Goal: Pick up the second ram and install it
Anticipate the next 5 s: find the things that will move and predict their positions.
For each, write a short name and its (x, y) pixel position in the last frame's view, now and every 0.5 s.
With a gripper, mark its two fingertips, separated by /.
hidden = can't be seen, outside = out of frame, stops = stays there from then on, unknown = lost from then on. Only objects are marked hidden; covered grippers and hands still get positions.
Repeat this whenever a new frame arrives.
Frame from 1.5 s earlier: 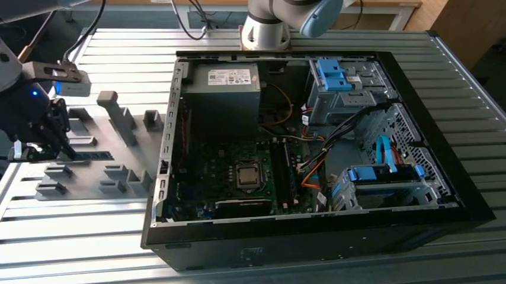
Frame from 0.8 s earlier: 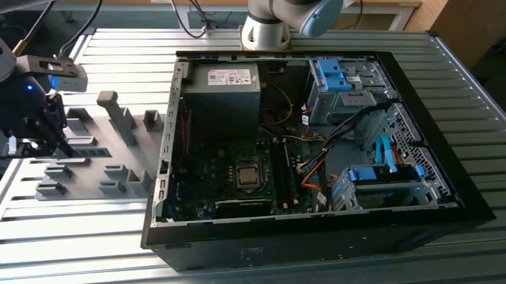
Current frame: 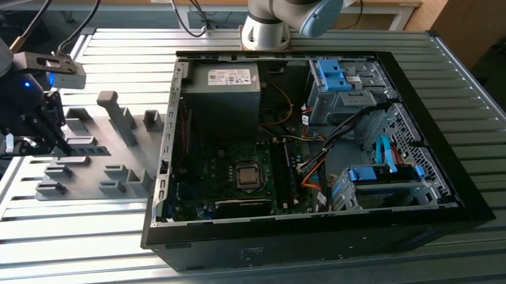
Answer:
RAM stick: (67, 151) (66, 151) (66, 150) (65, 148) (64, 147) (62, 146) (61, 144) (59, 142) (58, 140) stops
gripper: (68, 156)/(68, 158) (68, 156)/(67, 158) (67, 155)/(66, 157) (66, 154)/(65, 156) (65, 153)/(64, 155) (64, 152)/(63, 154) (62, 150)/(61, 152) (60, 148)/(59, 150) (58, 147)/(58, 149) stops

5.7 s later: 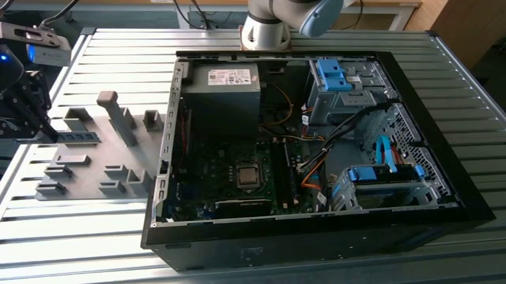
RAM stick: (55, 138) (55, 137) (53, 135) (51, 133) (48, 129) (45, 126) (42, 123) (39, 120) (35, 117) (32, 114) (29, 110)
gripper: (56, 144)/(55, 146) (55, 144)/(54, 146) (54, 142)/(53, 144) (51, 139)/(50, 141) (48, 136)/(47, 138) (45, 133)/(44, 136) (42, 131)/(41, 133) (39, 128)/(38, 130) (36, 125)/(35, 127) (33, 122)/(32, 124) (30, 119)/(29, 121)

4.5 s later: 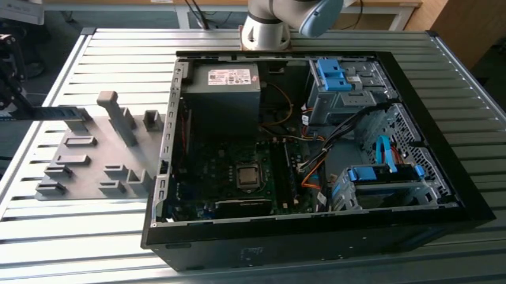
RAM stick: (32, 114) (29, 110) (26, 107) (22, 104) (20, 101) (17, 98) (15, 95) (12, 92) stops
gripper: (33, 122)/(32, 124) (30, 119)/(29, 121) (27, 116)/(26, 118) (24, 113)/(23, 115) (21, 110)/(20, 112) (18, 107)/(17, 110) (16, 105)/(14, 107) (13, 102)/(12, 105) stops

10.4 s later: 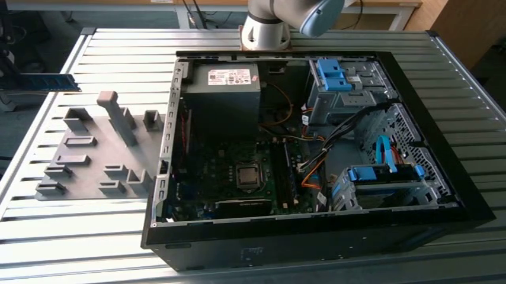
RAM stick: (21, 83) (21, 83) (23, 83) (25, 83) (29, 82) (33, 82) (35, 82) (38, 82) (41, 82) (45, 82) (50, 82)
gripper: (20, 93)/(19, 95) (22, 93)/(21, 95) (23, 93)/(21, 95) (27, 93)/(25, 95) (32, 93)/(30, 95) (34, 93)/(33, 95) (36, 93)/(35, 95) (39, 93)/(38, 95) (42, 93)/(41, 95) (45, 92)/(44, 95) (49, 92)/(47, 95)

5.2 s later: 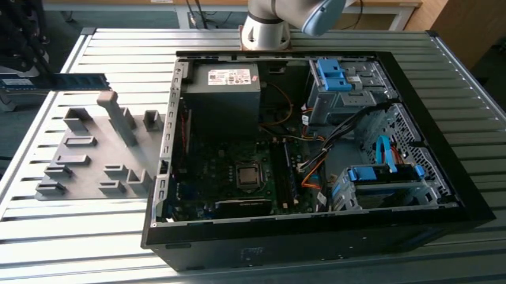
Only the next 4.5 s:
RAM stick: (51, 82) (54, 82) (58, 82) (61, 82) (64, 82) (68, 81) (72, 81) (76, 81) (80, 81) (84, 81)
gripper: (53, 92)/(52, 94) (56, 92)/(55, 94) (59, 92)/(58, 94) (62, 92)/(61, 94) (66, 92)/(65, 94) (70, 92)/(68, 94) (74, 92)/(72, 94) (77, 92)/(76, 94) (81, 91)/(80, 94) (85, 91)/(84, 93)

